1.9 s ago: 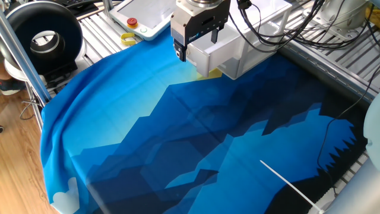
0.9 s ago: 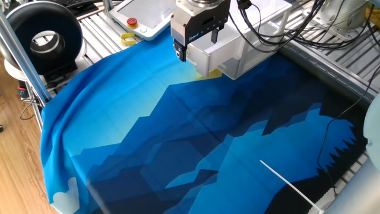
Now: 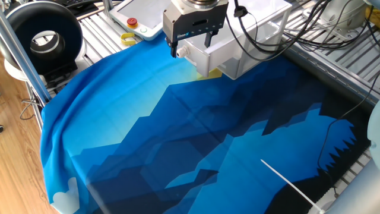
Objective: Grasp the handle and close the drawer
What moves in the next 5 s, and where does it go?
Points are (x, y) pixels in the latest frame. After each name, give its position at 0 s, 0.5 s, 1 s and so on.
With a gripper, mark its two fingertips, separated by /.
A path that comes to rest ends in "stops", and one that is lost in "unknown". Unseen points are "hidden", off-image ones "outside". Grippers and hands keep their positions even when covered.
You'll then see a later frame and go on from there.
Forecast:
gripper: (190, 50)/(192, 49) (188, 50)/(191, 50) (189, 51)/(192, 50) (192, 52)/(194, 51) (193, 52)/(195, 51) (192, 52)/(194, 52) (197, 50)/(199, 50) (199, 51)/(201, 51) (195, 50)/(197, 50) (194, 50)/(197, 50) (190, 50)/(193, 50)

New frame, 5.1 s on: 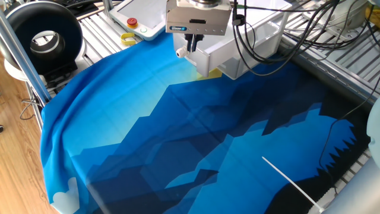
gripper: (191, 49)/(194, 50) (200, 47)/(203, 47) (201, 48)/(203, 48) (203, 46)/(206, 45) (203, 48)/(205, 48) (201, 48)/(203, 48) (200, 48)/(202, 48) (200, 46)/(203, 47) (200, 46)/(203, 46) (200, 46)/(202, 46) (202, 44)/(203, 43)

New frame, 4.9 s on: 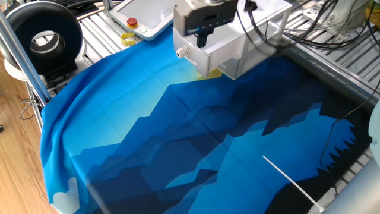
gripper: (201, 45)/(203, 44) (203, 48)/(203, 46) (206, 52)/(204, 51) (202, 48)/(200, 47) (203, 54)/(202, 53) (204, 54)/(203, 53) (202, 55)/(201, 53) (198, 54)/(197, 52) (200, 52)/(199, 51) stops

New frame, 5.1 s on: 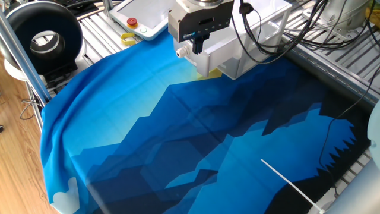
gripper: (197, 51)/(199, 51) (194, 50)/(197, 50) (184, 50)/(186, 50) (188, 48)/(191, 47) (190, 47)/(193, 47) (194, 46)/(196, 47) (195, 46)/(198, 46) (195, 46)/(198, 47) (196, 47)/(199, 47) (201, 46)/(203, 46) (203, 51)/(206, 51)

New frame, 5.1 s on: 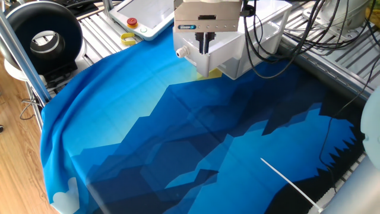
gripper: (204, 52)/(207, 52) (211, 45)/(213, 44) (212, 40)/(212, 38) (207, 42)/(205, 40) (206, 44)/(204, 42) (207, 46)/(205, 44) (206, 46)/(205, 45) (204, 43)/(203, 41) (201, 34)/(200, 32) (195, 38)/(194, 37) (193, 44)/(192, 43)

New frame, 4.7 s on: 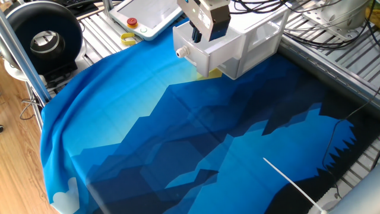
gripper: (194, 39)/(193, 38) (194, 45)/(193, 44) (198, 46)/(196, 44) (186, 31)/(185, 29) (175, 24)/(174, 23) (171, 24)/(170, 22) (168, 27)/(167, 26) (170, 31)/(168, 30) (177, 38)/(173, 36) (186, 40)/(181, 37) (176, 47)/(166, 40)

